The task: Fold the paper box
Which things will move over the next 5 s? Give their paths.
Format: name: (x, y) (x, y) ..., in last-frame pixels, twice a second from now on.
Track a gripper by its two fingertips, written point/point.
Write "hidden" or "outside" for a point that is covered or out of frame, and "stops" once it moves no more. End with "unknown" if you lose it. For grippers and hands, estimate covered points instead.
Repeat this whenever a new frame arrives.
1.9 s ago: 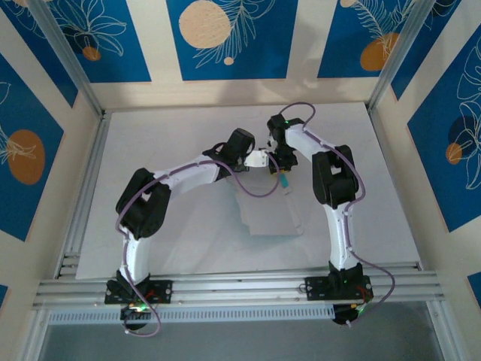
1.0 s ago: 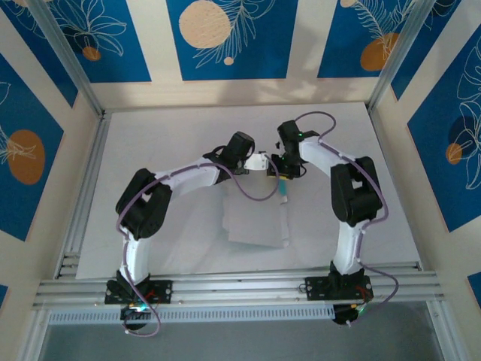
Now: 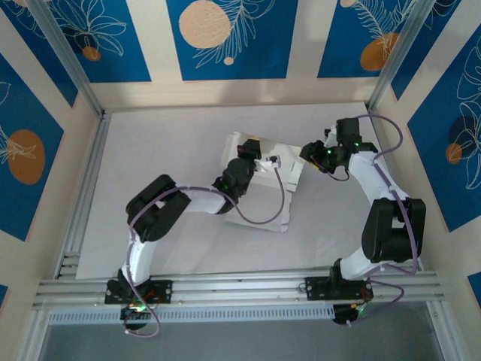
white and blue paper box: (260, 181) (263, 188) (260, 196) (257, 200) (254, 200) (254, 190) (252, 188) (252, 188) (250, 186) (249, 182) (251, 176)
robot's left gripper: (258, 139)/(258, 139) (259, 145)/(259, 145) (254, 140)/(254, 140) (245, 132)/(249, 144) (242, 145)/(245, 159) (236, 139)/(240, 156) (244, 143)/(246, 159) (243, 147)/(243, 153) (232, 145)/(233, 148) (232, 147)/(232, 147) (246, 145)/(246, 145)
robot's right gripper: (302, 156)/(310, 162) (299, 155)/(311, 165) (297, 170)/(308, 173) (285, 162)/(296, 165) (289, 174)/(290, 174) (290, 160)/(291, 159) (284, 156)/(285, 155) (285, 155)/(285, 155) (285, 153)/(285, 153) (280, 154)/(291, 151) (297, 156)/(307, 158)

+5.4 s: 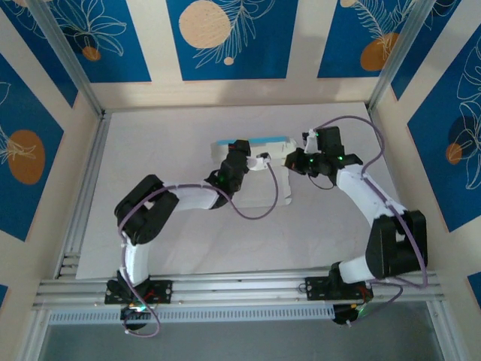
white and blue paper box: (253, 171) (259, 179) (261, 179) (261, 178) (261, 176) (260, 174) (258, 173) (251, 172) (244, 174) (242, 176) (242, 177)
robot's left gripper: (246, 141)/(246, 141) (252, 155)/(252, 155) (253, 157)/(253, 157) (253, 157)/(253, 157) (252, 152)/(252, 152) (251, 150)/(251, 150) (250, 145)/(250, 145) (246, 140)/(246, 140) (243, 139)/(243, 139) (244, 144)/(244, 144) (245, 145)/(245, 145)
robot's right gripper: (286, 162)/(287, 163) (289, 170)/(289, 170) (296, 170)/(296, 171) (304, 157)/(305, 157) (320, 154)/(321, 154) (296, 162)/(298, 161) (289, 158)/(291, 156) (269, 162)/(271, 160) (296, 156)/(299, 154) (285, 182)/(299, 168) (280, 181)/(287, 172)

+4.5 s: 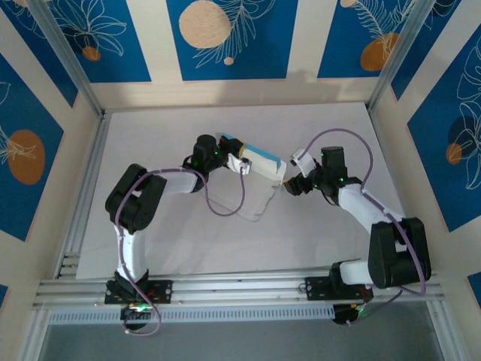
robot's right gripper: (285, 182)/(299, 168) (280, 181)/(287, 172) (275, 179)/(283, 169) (293, 161)/(303, 153) (301, 151)/(304, 150) (287, 185)/(292, 180) (281, 182)/(284, 179) (275, 180)/(279, 175) (273, 180)/(284, 170) (273, 172)/(284, 163) (277, 169)/(282, 165)

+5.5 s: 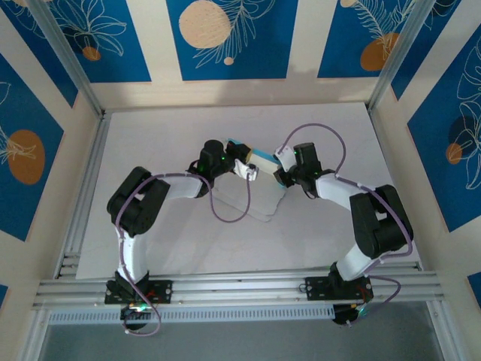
white and blue paper box: (248, 179) (248, 179) (248, 180) (250, 180) (251, 180) (254, 180) (261, 181) (266, 182) stops
robot's left gripper: (253, 150)/(253, 150) (254, 150)/(254, 150) (254, 150)/(254, 150) (253, 150)/(253, 150) (250, 148)/(250, 148) (250, 153)/(250, 153) (255, 157)/(255, 157) (261, 161)/(261, 161) stops
robot's right gripper: (278, 172)/(284, 168) (280, 174)/(287, 169) (279, 176)/(285, 172) (282, 178)/(284, 176) (282, 171)/(284, 170) (284, 162)/(286, 162) (288, 158)/(290, 158) (289, 170)/(298, 166) (293, 179)/(307, 173) (296, 171)/(306, 167) (296, 169)/(303, 166)

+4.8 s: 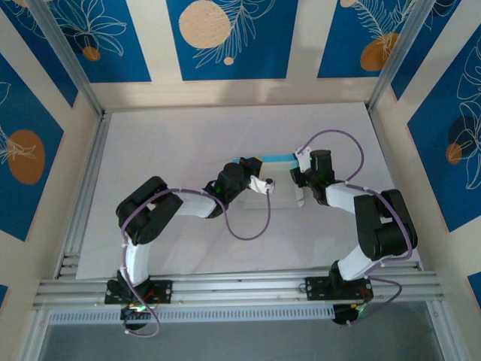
white and blue paper box: (270, 181) (271, 180) (268, 180) (263, 181) (259, 183) (256, 186) (252, 197) (251, 197) (250, 198) (250, 197) (248, 194)
robot's left gripper: (262, 161)/(262, 161) (262, 163)/(262, 163) (262, 159)/(261, 164) (248, 134)/(254, 152) (203, 133)/(215, 145) (197, 133)/(209, 135) (216, 162)/(226, 158) (212, 168)/(224, 163) (214, 172)/(225, 167) (217, 173)/(228, 167) (223, 168)/(227, 165)
robot's right gripper: (295, 170)/(303, 167) (297, 167)/(300, 166) (297, 167)/(298, 167) (302, 167)/(302, 167) (295, 175)/(296, 174) (292, 179)/(292, 179) (285, 184)/(286, 184) (283, 184)/(284, 184) (283, 185)/(283, 185) (282, 183)/(282, 183) (280, 182)/(281, 182)

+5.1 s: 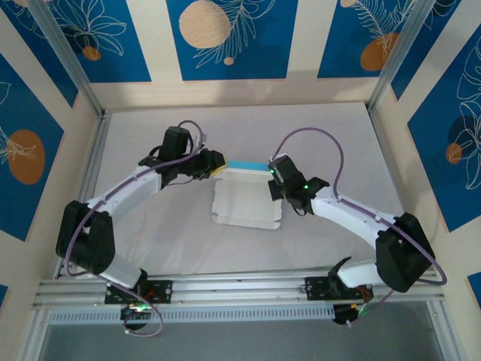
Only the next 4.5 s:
robot's left gripper: (223, 167)/(227, 163) (228, 157)/(228, 157) (225, 160)/(226, 158) (202, 161)/(210, 160) (208, 177)/(210, 176) (211, 172)/(211, 172) (214, 173)/(215, 172) (222, 176)/(223, 175) (220, 181)/(224, 179) (188, 149)/(196, 148)
robot's right gripper: (280, 181)/(281, 181) (280, 182)/(281, 181) (280, 181)/(281, 181) (288, 175)/(288, 175) (285, 179)/(286, 179) (281, 184)/(282, 184) (277, 186)/(278, 186) (274, 188)/(275, 188) (274, 187)/(274, 187) (281, 182)/(281, 182)

